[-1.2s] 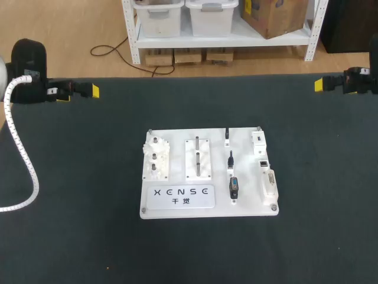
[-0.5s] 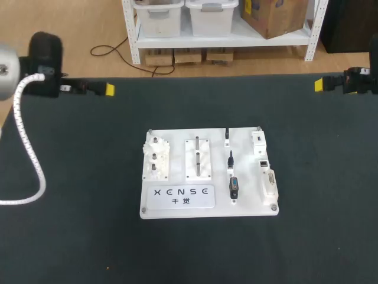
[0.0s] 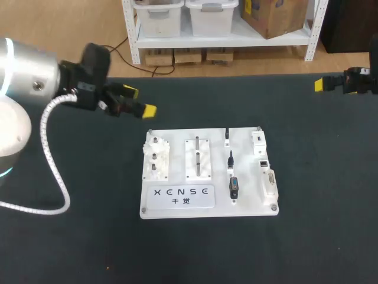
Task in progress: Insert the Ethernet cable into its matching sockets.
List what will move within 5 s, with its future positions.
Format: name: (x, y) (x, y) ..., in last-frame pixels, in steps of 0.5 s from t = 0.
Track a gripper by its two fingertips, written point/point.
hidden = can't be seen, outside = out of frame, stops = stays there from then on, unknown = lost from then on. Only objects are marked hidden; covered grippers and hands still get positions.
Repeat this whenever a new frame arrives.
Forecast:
black Ethernet plug: (230, 160) (230, 160) (230, 160) (230, 160) (230, 160) (230, 160) (230, 160) (231, 160) (232, 159) (234, 159) (246, 156)
robot's left gripper: (136, 95)/(153, 111) (171, 122)/(171, 151) (173, 136)/(172, 168) stops
robot's right gripper: (317, 88)/(343, 90) (317, 88)/(343, 90) (317, 88)/(343, 90) (317, 88)/(343, 90) (262, 92)/(290, 92) (227, 135)/(262, 133) (219, 152)/(255, 149) (216, 159)/(252, 156) (228, 161)/(239, 160) (229, 158)/(234, 158) (245, 149)/(250, 148)

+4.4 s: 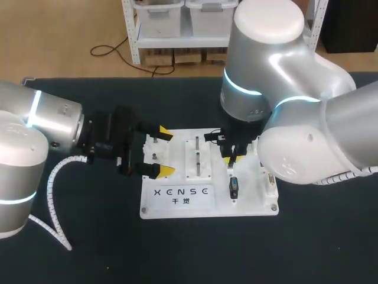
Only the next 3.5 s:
black Ethernet plug: (232, 159) (243, 157) (255, 154) (266, 151) (266, 153) stops
robot's right gripper: (230, 160)/(235, 159) (239, 149)/(244, 149) (262, 149)/(267, 149) (264, 153)/(269, 152) stops

